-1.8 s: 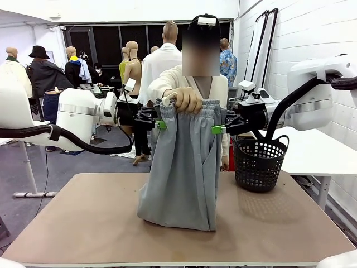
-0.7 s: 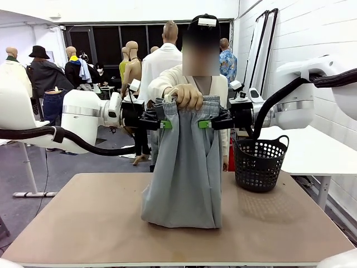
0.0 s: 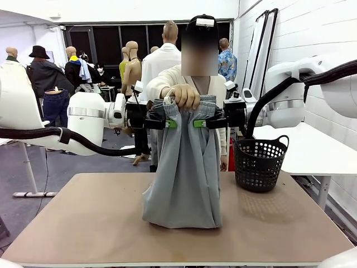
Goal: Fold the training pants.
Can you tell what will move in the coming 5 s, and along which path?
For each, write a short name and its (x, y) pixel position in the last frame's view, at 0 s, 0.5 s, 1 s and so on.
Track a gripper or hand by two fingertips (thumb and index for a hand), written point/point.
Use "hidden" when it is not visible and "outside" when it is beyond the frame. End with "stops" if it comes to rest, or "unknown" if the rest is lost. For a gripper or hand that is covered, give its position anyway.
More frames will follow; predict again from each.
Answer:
hand on the left: (172, 99)/(176, 103) (172, 99)/(175, 103) (170, 99)/(173, 103) (168, 99)/(170, 102) (167, 99)/(170, 102) (167, 99)/(170, 103) (165, 99)/(169, 103) (164, 99)/(168, 103) (164, 99)/(169, 104) (168, 91)/(175, 85) outside
robot's left gripper: (178, 125)/(178, 117) (178, 125)/(177, 118) (169, 132)/(171, 123) (165, 131)/(169, 122) (169, 124)/(170, 117) (176, 124)/(176, 119) (174, 122)/(174, 120) stops
robot's right gripper: (194, 117)/(194, 123) (193, 117)/(193, 123) (192, 117)/(192, 124) (190, 117)/(191, 124) (190, 117)/(190, 124) (188, 119)/(189, 124) (188, 120)/(188, 121) stops

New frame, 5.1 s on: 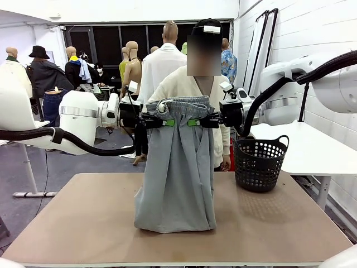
gray training pants: (177, 166) (177, 166) (177, 166) (177, 166) (177, 166) (177, 166) (177, 166) (176, 162) (175, 146) (176, 140) (176, 138)
black perforated basket: (259, 165) (259, 165) (259, 165) (259, 165) (259, 165) (259, 165) (260, 162) (263, 147) (257, 131) (269, 125) (278, 127)
hand on the left: outside outside outside outside outside outside (235, 131)/(236, 141) (244, 130)/(248, 140) (252, 120)/(258, 126) (275, 113)/(279, 118) (286, 115)/(289, 120)
hand on the right: (222, 167)/(224, 171) (222, 167)/(224, 171) (221, 167)/(223, 171) (219, 167)/(222, 171) (218, 167)/(220, 171) (250, 144)/(255, 147) (272, 138)/(283, 141) (264, 130)/(273, 126) (247, 117)/(254, 115) (257, 113)/(264, 110) (265, 115)/(272, 111)
robot's left gripper: (174, 123)/(174, 122) (174, 123)/(174, 122) (174, 123)/(174, 122) (174, 123)/(174, 122) (174, 123)/(174, 122) (174, 123)/(174, 122) (174, 123)/(173, 122) (172, 116)/(172, 116) (170, 104)/(170, 104) stops
robot's right gripper: (188, 122)/(188, 123) (188, 122)/(188, 123) (188, 122)/(188, 123) (188, 122)/(188, 123) (188, 122)/(188, 123) (188, 122)/(188, 123) (188, 122)/(188, 123) (186, 115)/(186, 116) (184, 102)/(184, 103) stops

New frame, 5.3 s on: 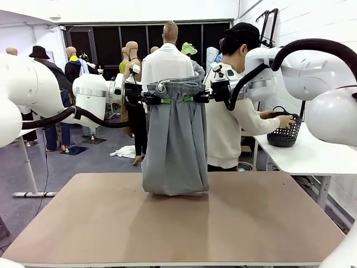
gray training pants: (176, 137) (176, 130) (176, 136) (176, 142) (175, 148) (175, 154) (175, 156) (175, 168) (175, 177) (175, 181) (175, 183)
hand on the left: (292, 116)/(296, 122) (287, 120)/(291, 125) (258, 146)/(259, 152) outside outside outside outside outside outside outside outside
robot's left gripper: (171, 100)/(171, 100) (171, 94)/(171, 94) (171, 103)/(171, 102) (170, 113)/(170, 112) (169, 125)/(169, 125) (171, 133)/(170, 133) (170, 134)/(170, 134) (169, 150)/(169, 150) (168, 165)/(168, 166) (170, 167)/(169, 168) (169, 168)/(169, 169)
robot's right gripper: (184, 97)/(184, 98) (184, 91)/(184, 92) (183, 100)/(183, 100) (180, 111)/(180, 112) (181, 125)/(182, 125) (183, 134)/(183, 134) (183, 134)/(183, 134) (182, 148)/(182, 148) (182, 165)/(182, 164) (182, 166)/(181, 166) (181, 168)/(180, 168)

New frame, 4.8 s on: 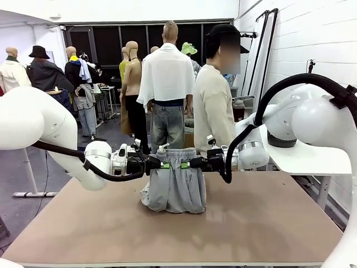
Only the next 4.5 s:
gray training pants: (175, 182) (175, 185) (175, 187) (175, 189) (174, 189) stops
robot's left gripper: (170, 167)/(169, 168) (168, 171)/(167, 173) (169, 175)/(169, 177) (169, 177)/(169, 179) (169, 178)/(169, 180) (160, 175)/(158, 181) (152, 170)/(148, 183) (137, 165)/(132, 179) stops
robot's right gripper: (182, 167)/(181, 166) (179, 172)/(179, 171) (181, 177)/(181, 176) (182, 179)/(181, 178) (182, 179)/(182, 178) (195, 181)/(191, 174) (202, 178)/(196, 168) (209, 170)/(202, 161) stops

